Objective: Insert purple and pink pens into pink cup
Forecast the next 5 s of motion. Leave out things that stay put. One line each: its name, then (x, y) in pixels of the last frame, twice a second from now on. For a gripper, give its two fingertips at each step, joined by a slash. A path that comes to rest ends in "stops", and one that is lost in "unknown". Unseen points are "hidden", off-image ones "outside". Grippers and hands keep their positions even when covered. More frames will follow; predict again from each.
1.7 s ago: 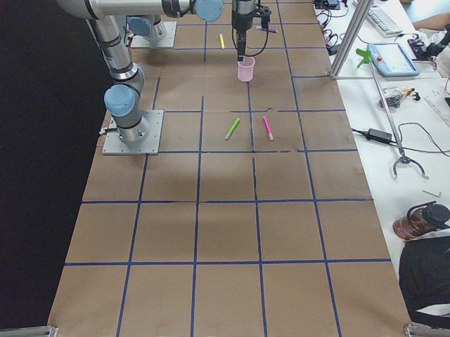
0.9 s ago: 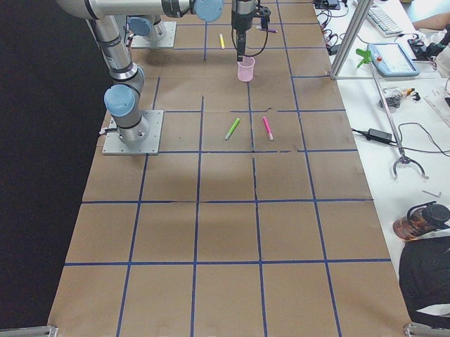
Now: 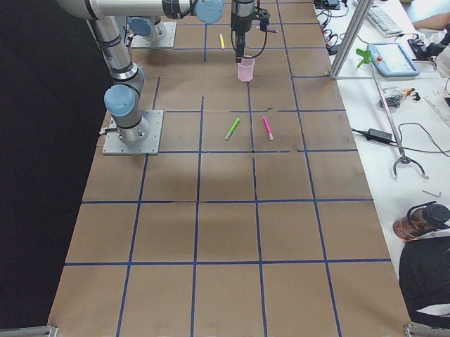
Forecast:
robot's left gripper: outside outside outside outside outside/(257, 3) (266, 7)/(265, 14) (271, 14)/(269, 22) (270, 21)/(268, 28) (271, 24)/(268, 31) (272, 26)/(269, 33) (272, 28)/(269, 34)
robot's right gripper: (238, 48)/(238, 62) (239, 47)/(239, 61) (239, 49)/(240, 63) (244, 62)/(248, 77) (249, 76)/(265, 88) (249, 87)/(270, 93) (242, 102)/(263, 107) (247, 118)/(266, 120) (256, 125)/(275, 126) (261, 127)/(279, 125) (261, 128)/(279, 126)

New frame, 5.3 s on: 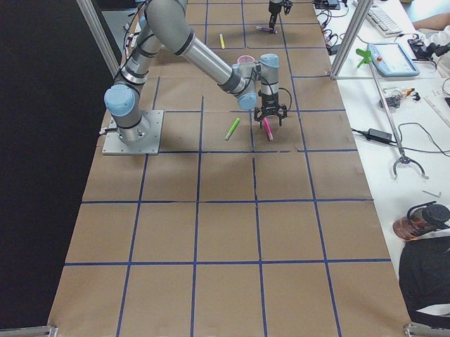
pink pen: (268, 128) (268, 128) (268, 128) (268, 128) (269, 128) (270, 126) (271, 123) (273, 119) (274, 108) (271, 94) (264, 79)
robot's left gripper: (271, 31)/(270, 34) (272, 31)/(271, 32) (271, 23)/(270, 25) (264, 11)/(263, 13) outside outside outside outside stops
robot's right gripper: (261, 128)/(279, 126) (262, 128)/(280, 126) (264, 128)/(278, 127) (263, 129)/(275, 128) (265, 130)/(273, 129) (267, 130)/(271, 130) (267, 129)/(271, 129) (270, 125)/(273, 125) (272, 112)/(275, 112) (269, 96)/(273, 95) (263, 81)/(267, 81)

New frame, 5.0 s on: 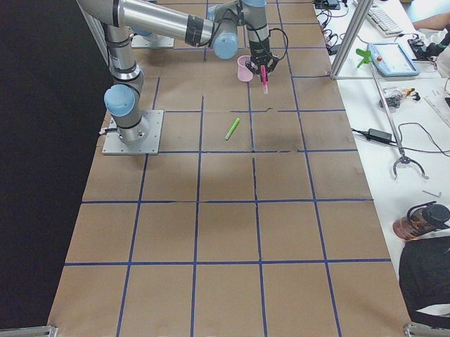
pink pen: (264, 79) (258, 65) (255, 60) stops
robot's left gripper: outside outside (246, 1)/(245, 2) (245, 4)/(244, 5) (245, 10)/(244, 11) (246, 16)/(245, 16) (251, 20)/(250, 21) (256, 31)/(254, 32) (260, 47)/(258, 48) (258, 54)/(257, 54) (256, 57)/(255, 58)
robot's right gripper: (263, 81)/(267, 81) (256, 65)/(260, 65) (251, 58)/(255, 58) stops

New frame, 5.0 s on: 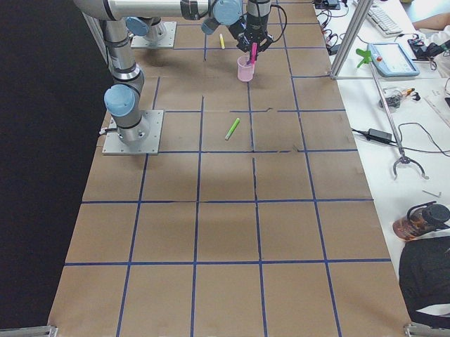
pink pen: (253, 58) (253, 58) (254, 58) (254, 58) (255, 59) (258, 63) (258, 61) (255, 53) (252, 46) (249, 47) (246, 52)
purple pen: (251, 60) (247, 67) stops
robot's left gripper: (256, 57)/(255, 58) (259, 54)/(251, 58) (261, 46)/(253, 50) (267, 27)/(261, 31) (268, 4)/(264, 9) outside outside stops
robot's right gripper: (251, 59)/(255, 59) (251, 59)/(255, 59) (251, 59)/(255, 59) (251, 59)/(255, 59) (252, 60)/(256, 60) (257, 63)/(261, 64) (258, 59)/(261, 60) (257, 45)/(260, 45) (253, 38)/(256, 39) (247, 43)/(250, 43) (246, 45)/(249, 46)

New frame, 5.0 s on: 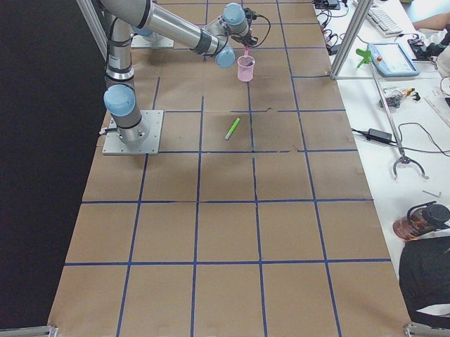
pink pen: (246, 52) (246, 58) (247, 64) stops
robot's right gripper: (246, 45)/(249, 46) (244, 51)/(246, 51) (241, 50)/(249, 52) (242, 43)/(257, 49) (251, 44)/(266, 52) (253, 59)/(264, 73) (248, 56)/(251, 72) (244, 51)/(244, 66) (243, 49)/(243, 62) (248, 48)/(246, 61) (249, 48)/(247, 61)

